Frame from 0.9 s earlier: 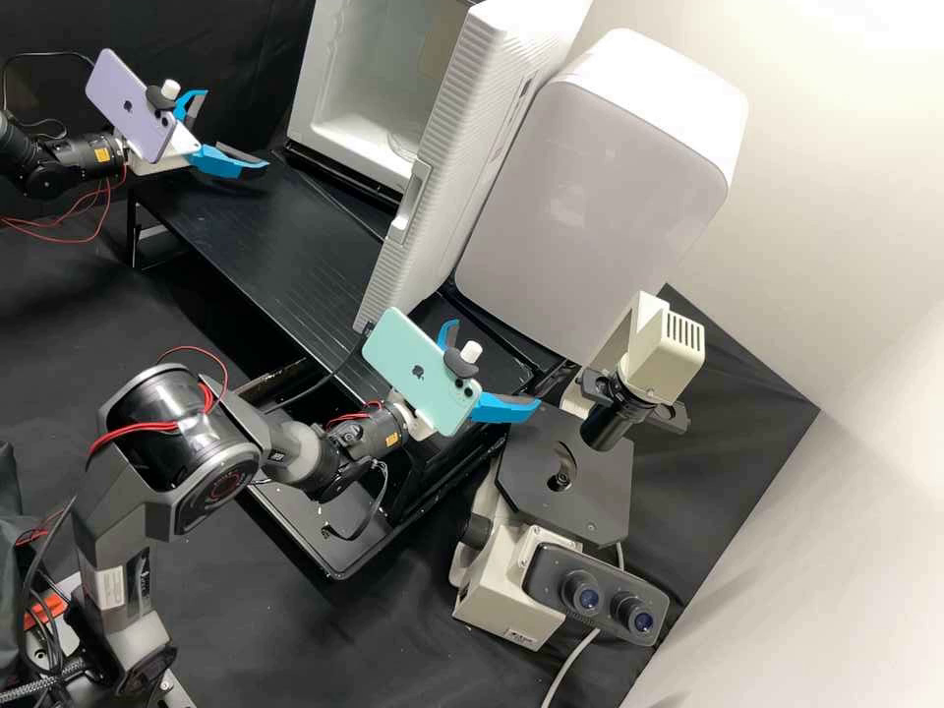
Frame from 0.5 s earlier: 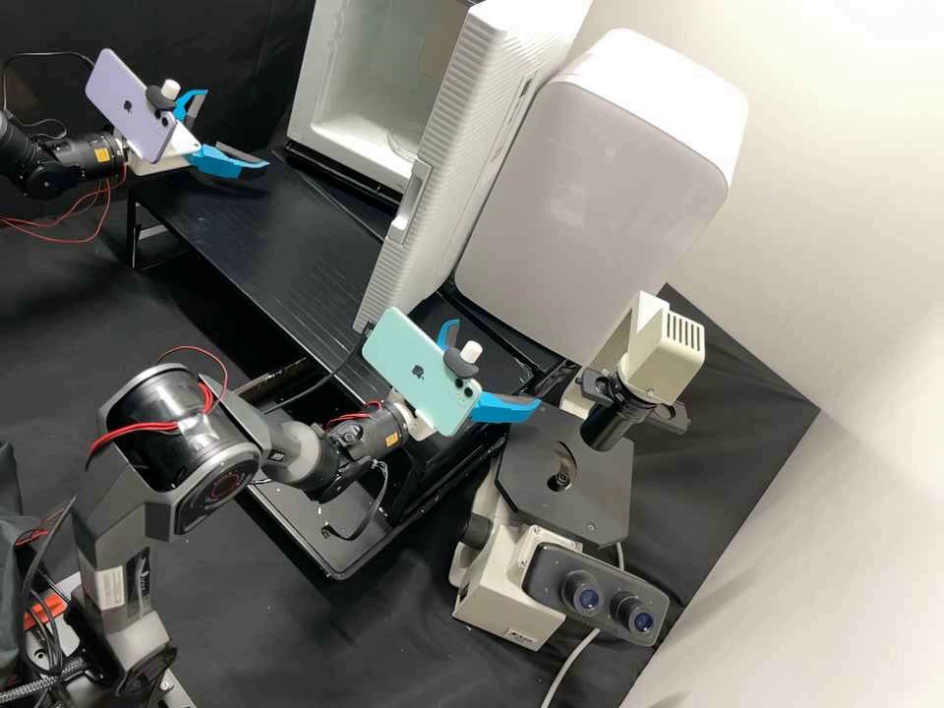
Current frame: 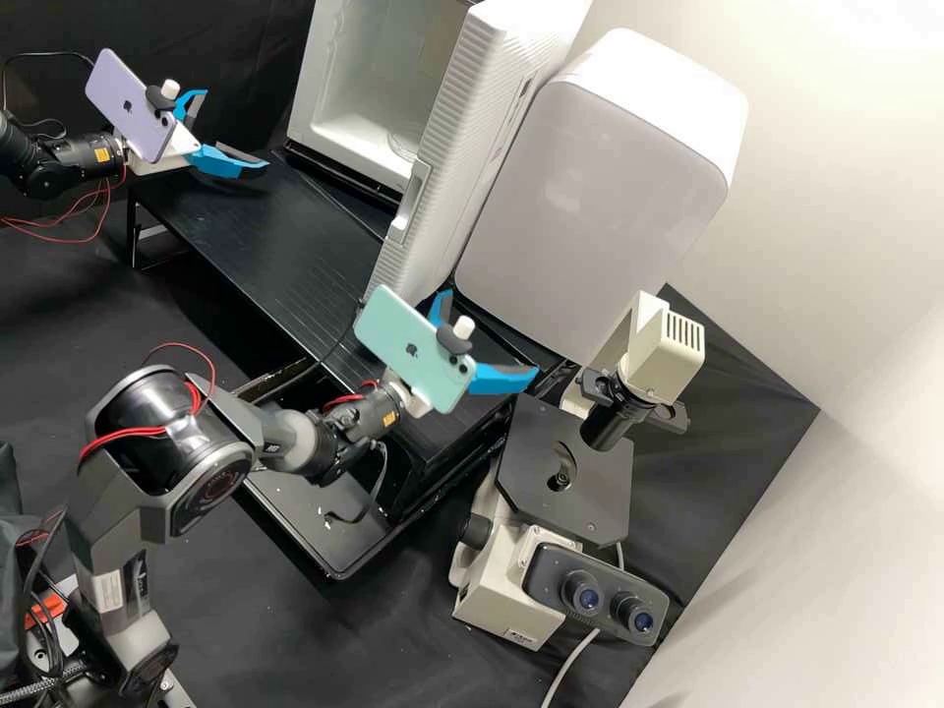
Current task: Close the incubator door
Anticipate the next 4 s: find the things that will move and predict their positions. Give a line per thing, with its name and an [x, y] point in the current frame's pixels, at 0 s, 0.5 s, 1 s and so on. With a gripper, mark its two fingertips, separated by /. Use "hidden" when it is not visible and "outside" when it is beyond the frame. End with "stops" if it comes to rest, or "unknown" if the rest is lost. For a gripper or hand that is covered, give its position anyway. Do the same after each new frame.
white ribbed incubator door: [459, 143] [457, 143] [439, 129] [422, 113] [414, 98] [415, 96] [418, 93] stops
right gripper: [451, 291]/[538, 370] [468, 218]/[553, 289] [469, 154]/[537, 205] [466, 98]/[519, 132] [467, 73]/[508, 96] [496, 79]/[520, 92] [519, 73]/[530, 80] [526, 61]/[534, 67] [527, 52]/[534, 58]

